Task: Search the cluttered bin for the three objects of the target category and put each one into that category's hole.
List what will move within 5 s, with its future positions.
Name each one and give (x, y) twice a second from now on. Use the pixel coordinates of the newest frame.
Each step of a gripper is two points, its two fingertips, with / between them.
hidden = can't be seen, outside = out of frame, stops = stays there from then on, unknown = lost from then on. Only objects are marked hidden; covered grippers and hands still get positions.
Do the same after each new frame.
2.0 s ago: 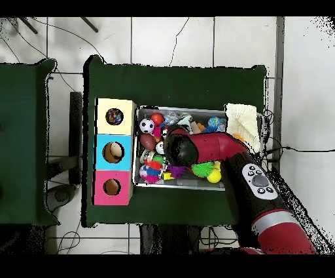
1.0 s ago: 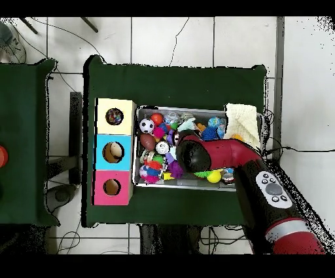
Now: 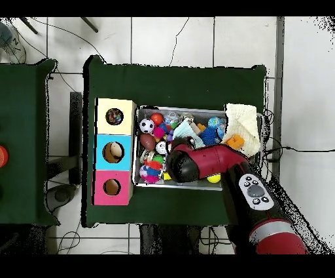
light blue cloth: (185, 141) (185, 141) (185, 141) (185, 141) (186, 140) (186, 140) (190, 141) (189, 145) (188, 152) (187, 160) (185, 170)
gripper: (180, 137)/(180, 137) (176, 140)/(185, 137) (174, 140)/(183, 137) (178, 138)/(187, 135) (178, 133)/(184, 131) (179, 132)/(179, 132) (184, 139)/(184, 139) (189, 151)/(189, 151) (187, 162)/(187, 162) (182, 177)/(182, 177) (183, 188)/(183, 188)

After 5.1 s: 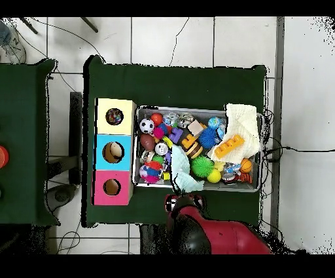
light blue cloth: (184, 172) (184, 177) (183, 180) (180, 180) (175, 181) stops
gripper: (184, 191)/(184, 191) (187, 198)/(187, 198) (186, 205)/(186, 205) (178, 204)/(189, 205) (170, 203)/(182, 203) (159, 189)/(170, 189) (155, 172)/(166, 172) (155, 162)/(166, 162) (158, 146)/(168, 147) (160, 133)/(170, 133) (162, 126)/(172, 126)

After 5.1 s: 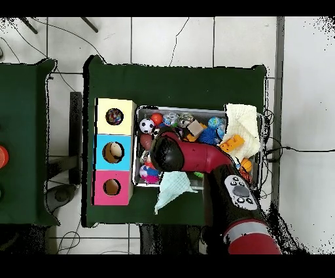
clear crystal ball: (171, 119) (171, 119) (171, 119) (171, 119) (170, 119) (169, 120) (164, 119) (164, 119) (166, 120) (169, 120) (171, 121)
gripper: (162, 124)/(172, 125) (163, 120)/(173, 121) (164, 118)/(174, 119) (171, 118)/(181, 119) (177, 122)/(186, 122) (169, 121)/(179, 121) (158, 123)/(168, 122) (159, 125)/(168, 124) (165, 124)/(169, 124) (169, 123)/(171, 123) (171, 127)/(173, 127)

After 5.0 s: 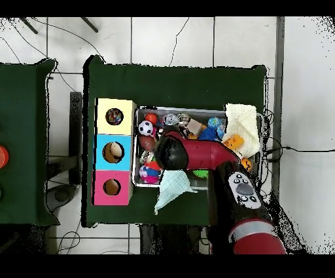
clear crystal ball: (171, 120) (173, 130) (174, 147) (171, 153) (166, 154) (163, 153) stops
gripper: (171, 126)/(173, 126) (171, 135)/(174, 135) (173, 151)/(175, 151) (170, 159)/(172, 159) (164, 163)/(175, 163) (170, 162)/(180, 162) (182, 159)/(192, 160) (194, 165)/(204, 166) (195, 166)/(204, 168) (195, 161)/(204, 162) (194, 155)/(203, 156)

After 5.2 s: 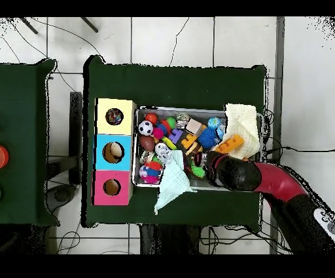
gripper: (195, 153)/(204, 155) (205, 151)/(214, 152) (217, 146)/(226, 147) (221, 134)/(232, 133) (215, 123)/(226, 121) (212, 120)/(222, 118) (225, 119)/(236, 117) (237, 120)/(249, 119) (227, 122)/(238, 120) (217, 126)/(227, 124) (223, 130)/(233, 129)

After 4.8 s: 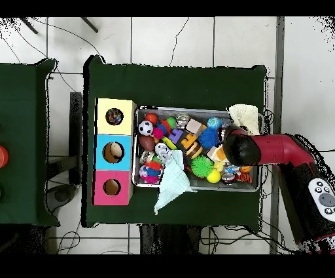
clear faceted crystal: (224, 128) (225, 130) (225, 130) (223, 130) (210, 136) (199, 143) (195, 146) (196, 146) (202, 149) (214, 153) (212, 151)
blue spiky ball: (209, 137) (209, 138) (209, 138) (208, 138) (204, 139) (202, 142) stops
gripper: (224, 127)/(234, 126) (220, 132)/(230, 131) (222, 130)/(230, 130) (221, 131)/(229, 130) (208, 137)/(216, 135) (196, 147)/(204, 146) (193, 149)/(201, 147) (192, 148)/(202, 147) (198, 149)/(207, 149) (212, 158)/(221, 158) (210, 156)/(220, 156)

